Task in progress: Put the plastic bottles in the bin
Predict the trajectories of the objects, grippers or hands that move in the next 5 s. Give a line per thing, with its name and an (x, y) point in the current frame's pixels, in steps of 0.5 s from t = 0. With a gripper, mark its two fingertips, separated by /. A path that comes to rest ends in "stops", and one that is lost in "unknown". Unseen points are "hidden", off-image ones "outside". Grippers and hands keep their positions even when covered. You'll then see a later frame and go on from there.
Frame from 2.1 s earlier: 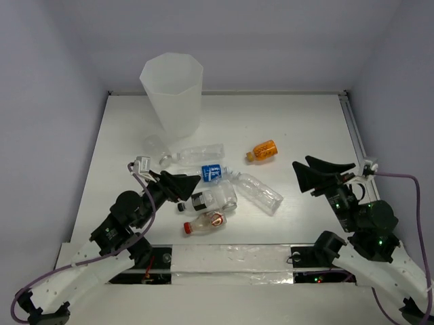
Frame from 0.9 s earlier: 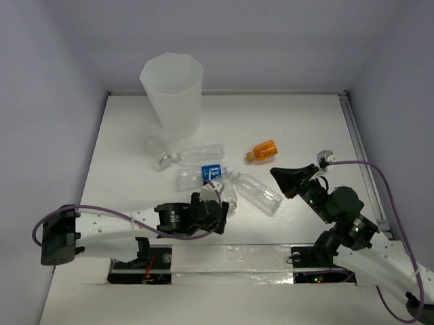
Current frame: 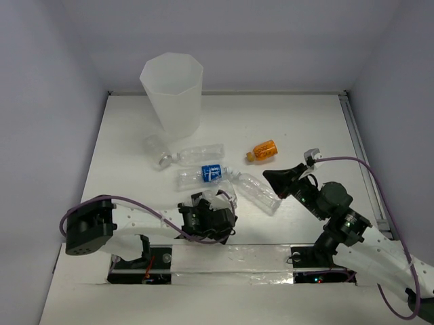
clear bottle with red cap: hidden (213, 214) (206, 162) (181, 87) (168, 58) (171, 70) (178, 86) hidden hidden hidden hidden
clear bottle with white cap: (259, 192) (259, 192) (259, 192) (259, 192) (258, 192) (254, 189) (249, 169) (236, 122) (195, 53) (186, 51) hidden
robot's left gripper: (206, 222)/(225, 233) (219, 221)/(228, 226) (204, 145)/(214, 147) (180, 77)/(190, 75) (162, 47)/(172, 44) (161, 63)/(178, 57) (146, 67)/(162, 60) (144, 146)/(158, 135) (141, 167)/(156, 150) (142, 168)/(156, 151) (142, 158)/(156, 140)
robot's right gripper: (262, 172)/(262, 171) (257, 175)/(260, 174) (242, 184)/(258, 179) (240, 184)/(259, 178) (241, 187)/(260, 181) (242, 191)/(259, 184) (246, 181)/(258, 176) (224, 125)/(236, 120) (178, 50)/(191, 47) (172, 53)/(189, 50) (177, 59)/(198, 53)

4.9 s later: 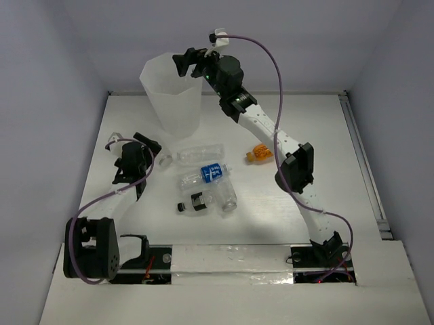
clear jar with silver lid: (157, 151) (156, 150) (153, 148) (146, 136) (137, 97) (146, 69) hidden hidden hidden (166, 81) (167, 82)
small orange bottle: (262, 151) (262, 151) (262, 151) (262, 151) (262, 152) (260, 150) (264, 139) (268, 129) (254, 89) (203, 43) (172, 87)
robot's left gripper: (141, 160)/(155, 142) (145, 158)/(159, 141) (148, 155)/(159, 143) (137, 137)/(147, 125) (129, 96)/(141, 83) (133, 65)/(150, 53) (147, 54)/(166, 47) (148, 57)/(174, 50) (148, 67)/(169, 58) (163, 143)/(180, 136) (182, 164)/(204, 162)
robot's right gripper: (173, 56)/(193, 50) (226, 68)/(235, 67) (259, 122)/(279, 126) (266, 138)/(287, 143) (261, 144)/(280, 152) (257, 142)/(276, 149) (257, 142)/(275, 148) (263, 130)/(279, 134) (250, 78)/(265, 82) (196, 32)/(209, 34) (173, 55)/(191, 54)

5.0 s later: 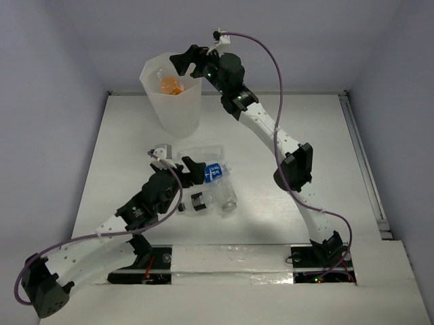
clear jar with silver lid: (226, 194) (226, 194) (226, 194) (226, 194) (229, 194) (230, 193) (229, 191) (232, 185) (200, 109) (179, 70) (167, 85)
small bottle with black label: (198, 202) (198, 202) (198, 202) hidden hidden (198, 213) (199, 227) (197, 232) stops
robot's left gripper: (182, 165)/(204, 163) (191, 181)/(214, 184) (187, 191)/(211, 194) (193, 194)/(216, 199) (194, 195)/(217, 199) (196, 201)/(218, 205) (191, 199)/(213, 196) (187, 194)/(209, 189) (171, 178)/(189, 172) (168, 181)/(183, 176) (168, 182)/(183, 177)
robot's right gripper: (173, 55)/(191, 54) (197, 68)/(202, 67) (224, 129)/(240, 124) (232, 169)/(249, 163) (229, 180)/(245, 174) (223, 190)/(239, 184) (219, 195)/(234, 189) (220, 194)/(232, 188) (203, 131)/(217, 124) (167, 60)/(183, 58) (171, 53)/(191, 50)

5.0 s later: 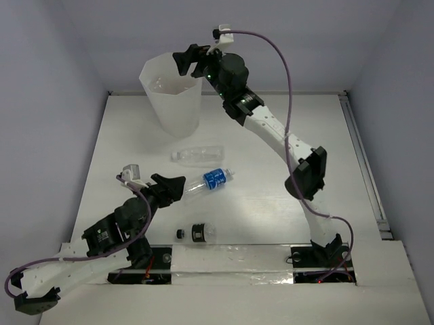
small bottle with black label: (197, 233) (197, 233) (197, 233) (205, 227) (227, 205) (253, 170) (251, 145) (218, 110) (178, 64) (180, 65) (176, 91)
bottle with blue label: (207, 182) (204, 180) (206, 179) (207, 182) (206, 181) (206, 180) (208, 182) (213, 187) (213, 193) (205, 192) (202, 178)
robot's left gripper: (168, 182)/(183, 177) (152, 168)/(167, 162) (150, 162)/(168, 157) (163, 161)/(186, 157) (180, 162)/(204, 159) (198, 163)/(221, 169) (204, 175)/(225, 184) (210, 187)/(226, 194) (208, 193)/(220, 197) (202, 193)/(214, 195) (199, 179)/(211, 179)
robot's right gripper: (173, 54)/(192, 50) (200, 171)/(205, 163) (196, 235)/(203, 214) (205, 237)/(209, 223) (225, 219)/(230, 203) (248, 184)/(258, 170) (251, 163)/(265, 152) (210, 119)/(226, 109) (175, 75)/(191, 67) (174, 67)/(193, 61) (190, 74)/(195, 72)

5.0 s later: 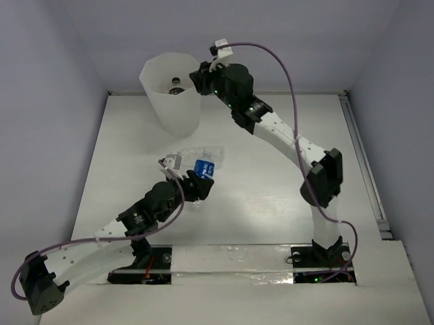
bottle with blue label: (202, 178) (185, 101) (175, 56) (173, 67) (168, 73) (166, 76) stops
clear bottle with white cap: (199, 154) (199, 154) (199, 154) (199, 154) (199, 154) (199, 154) (195, 159) (182, 145) (166, 75) (180, 57) (183, 58)
robot's left gripper: (198, 179)/(211, 179) (181, 108)/(195, 104) (169, 49)/(184, 42) (158, 55)/(179, 50) (155, 62)/(181, 56) (149, 98)/(169, 89) (149, 128)/(166, 123) (121, 140)/(143, 138) (123, 149)/(146, 147) (134, 153)/(157, 152) (134, 153)/(156, 151)
robot's right gripper: (190, 74)/(195, 72) (231, 94)/(232, 94) (227, 116)/(228, 115) (221, 119)/(222, 118) (198, 135)/(208, 123) (198, 155)/(209, 139) (192, 165)/(202, 152) (193, 177)/(197, 169) (161, 59)/(169, 51) (175, 59)/(184, 59) (176, 57)/(187, 57)

